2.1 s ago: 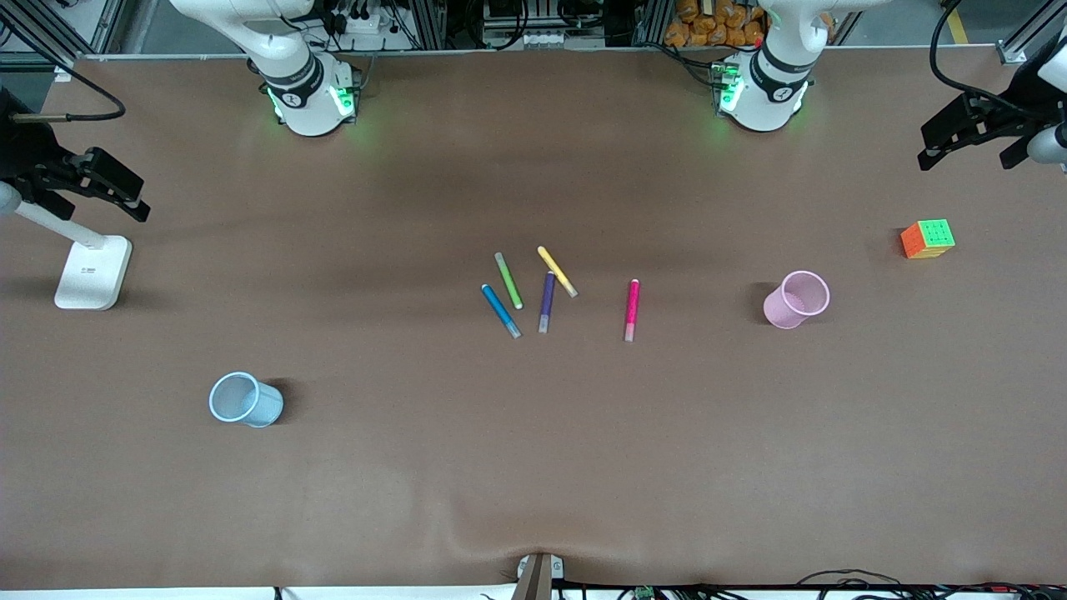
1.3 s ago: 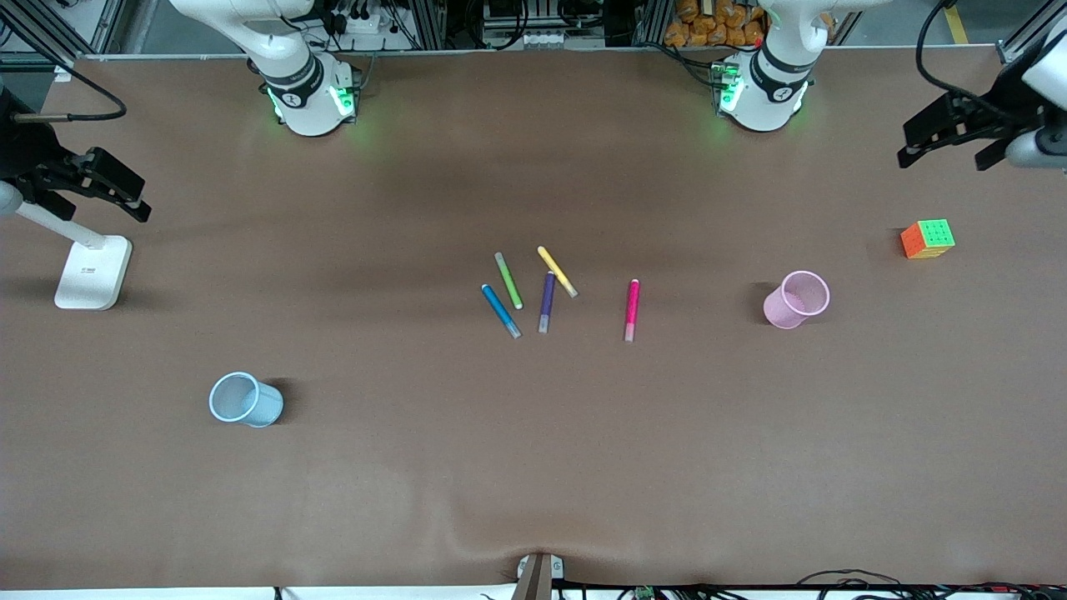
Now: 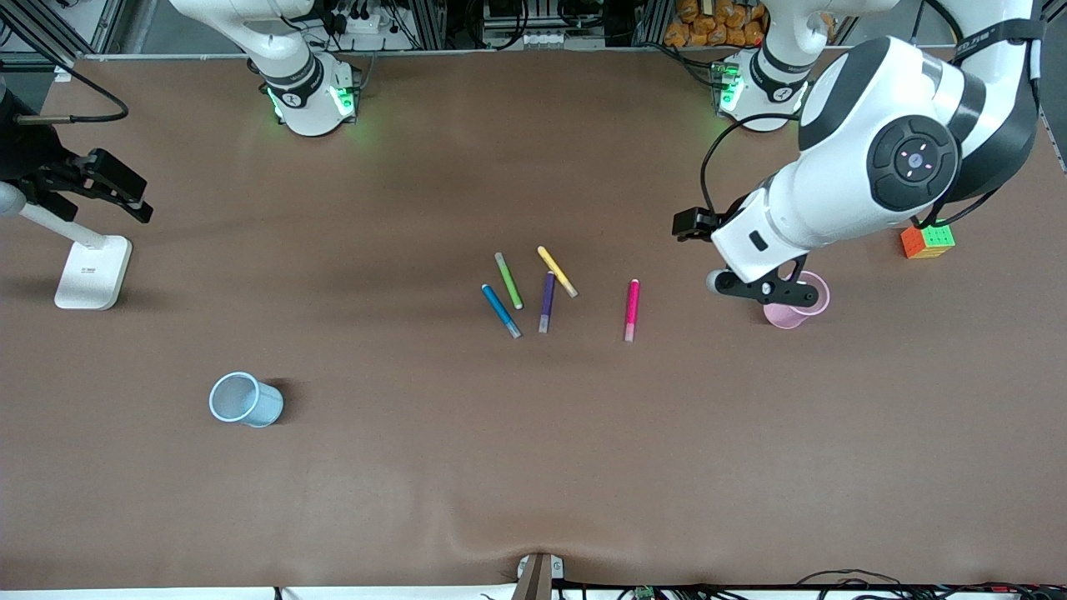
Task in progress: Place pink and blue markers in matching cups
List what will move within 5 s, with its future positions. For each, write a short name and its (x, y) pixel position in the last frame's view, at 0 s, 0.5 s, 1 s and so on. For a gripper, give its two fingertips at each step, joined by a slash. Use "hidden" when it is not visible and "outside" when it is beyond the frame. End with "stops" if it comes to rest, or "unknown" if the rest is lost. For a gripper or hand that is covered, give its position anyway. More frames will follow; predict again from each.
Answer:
robot's left gripper: (682, 239)/(740, 248) (669, 242)/(726, 252) (649, 231)/(704, 244) (636, 245)/(686, 261) (625, 251)/(674, 265) (615, 285)/(662, 292) (624, 293)/(669, 301) (621, 312)/(659, 318) (620, 316)/(651, 320) (623, 317)/(646, 320) (624, 316)/(638, 318)
robot's right gripper: (79, 216)/(148, 217) (79, 217)/(148, 217) (79, 217)/(148, 217) (79, 217)/(148, 217) (82, 217)/(151, 218) (109, 223)/(177, 221) (163, 237)/(228, 231) (236, 249)/(297, 236) (333, 285)/(386, 267) (402, 317)/(448, 296) (454, 323)/(495, 303)

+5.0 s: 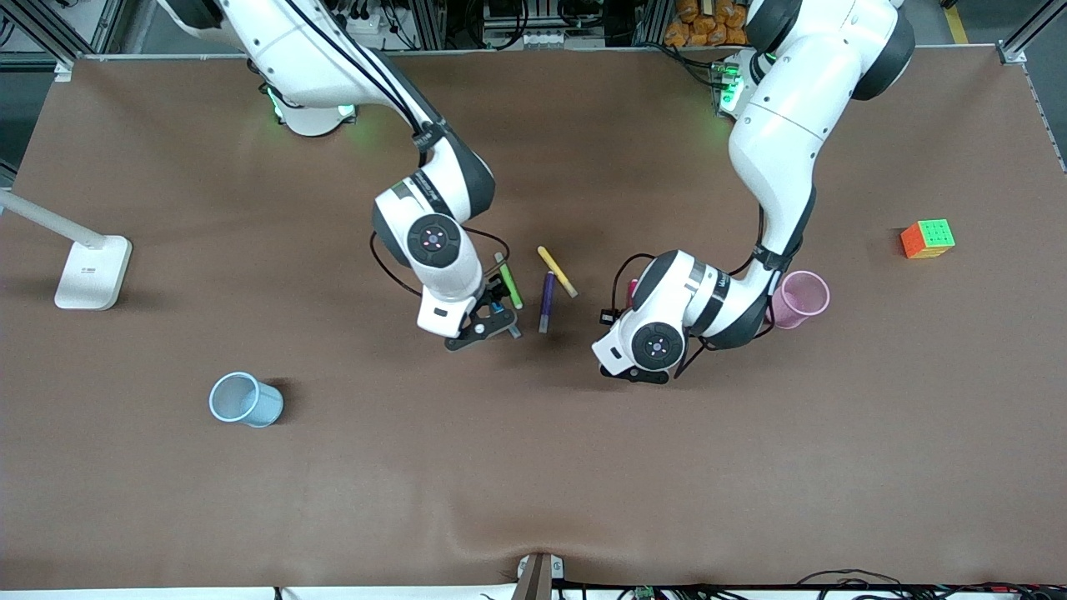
pink marker: (632, 310) hidden hidden (684, 312) (733, 304) (804, 290) (842, 272) (862, 253) (873, 260) (831, 275) (812, 282)
blue marker: (500, 310) hidden hidden hidden hidden hidden hidden (262, 340) (204, 359) (192, 379) (201, 387)
robot's left gripper: (623, 316)/(638, 318) (621, 313)/(629, 315) (620, 325)/(628, 327) (662, 334)/(672, 334) (730, 306)/(741, 306) (801, 287)/(813, 288) (850, 273)/(862, 276) (853, 252)/(864, 257) (875, 265)/(885, 271) (828, 276)/(837, 282) (810, 280)/(818, 286)
robot's right gripper: (453, 322)/(494, 303) (475, 324)/(514, 304) (479, 333)/(518, 316) (485, 334)/(516, 321) (498, 331)/(506, 328) (477, 340)/(485, 337) (404, 340)/(411, 335) (304, 356)/(311, 349) (225, 382)/(231, 374) (217, 401)/(224, 393) (224, 406)/(230, 398)

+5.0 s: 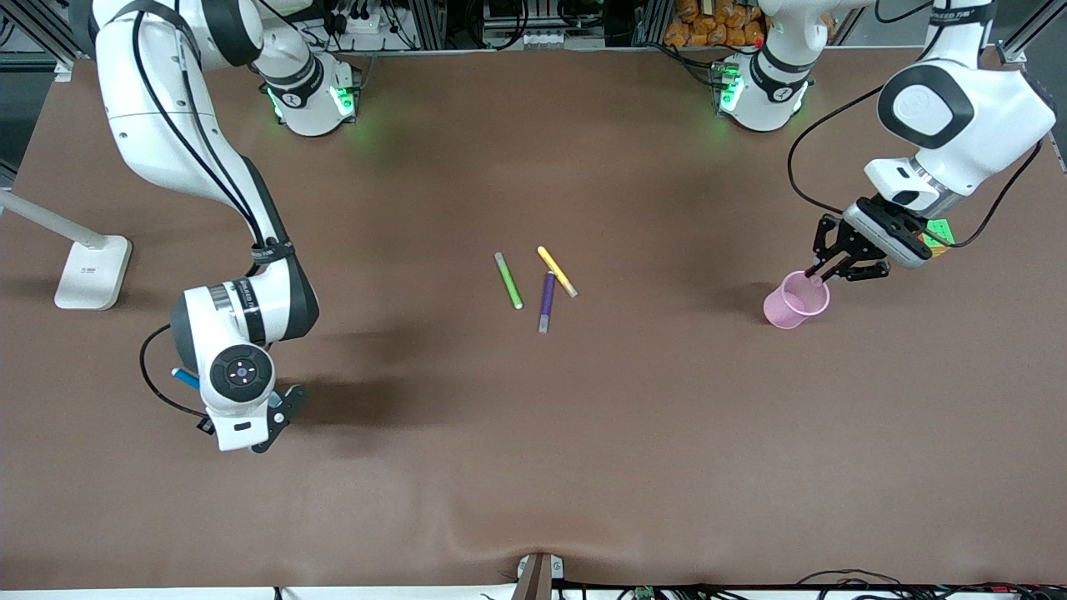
pink marker: (812, 282) (808, 289) (802, 296) stops
blue marker: (200, 387) (212, 388) hidden (237, 393) stops
robot's left gripper: (811, 279)/(818, 285) (807, 289)/(814, 295) (798, 294)/(806, 300) (797, 291)/(832, 318) (787, 304)/(830, 324) (772, 295)/(822, 304) (795, 262)/(855, 269) (839, 249)/(907, 253) (895, 244)/(970, 244) (917, 215)/(996, 212) (893, 181)/(969, 173)
robot's right gripper: (223, 406)/(230, 398) (217, 412)/(235, 391) (202, 425)/(239, 385) (172, 432)/(222, 393) (123, 375)/(193, 347) (87, 310)/(162, 300) (70, 267)/(139, 265) (80, 240)/(144, 239) (83, 230)/(147, 229) stops

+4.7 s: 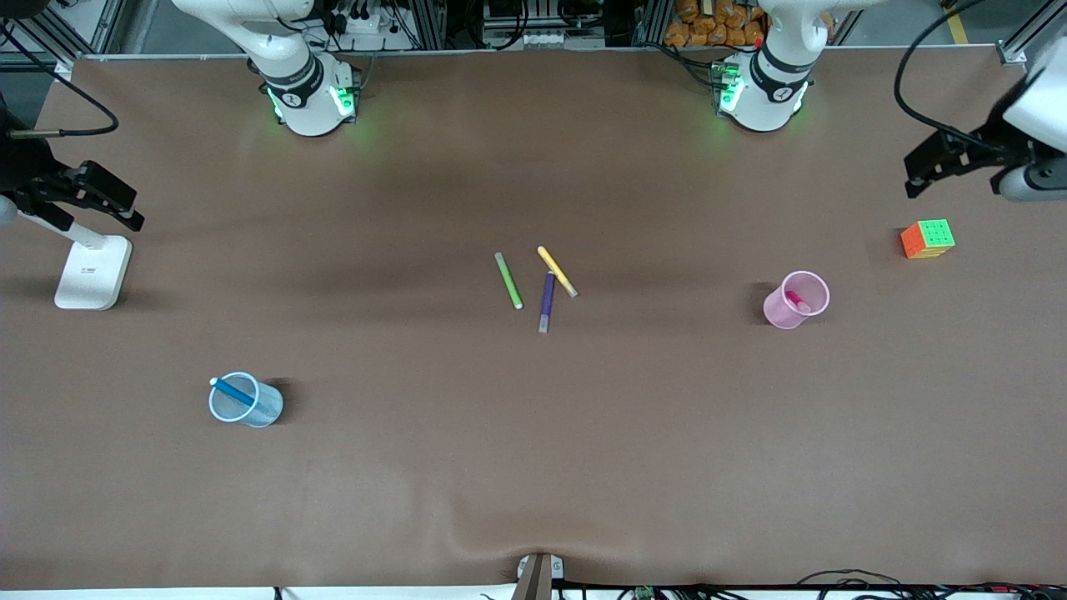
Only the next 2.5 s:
robot's left gripper: (912, 194)/(991, 188) (905, 183)/(979, 175) (902, 190)/(972, 182) (893, 188)/(963, 181) (899, 187)/(969, 182) (901, 188)/(972, 183)

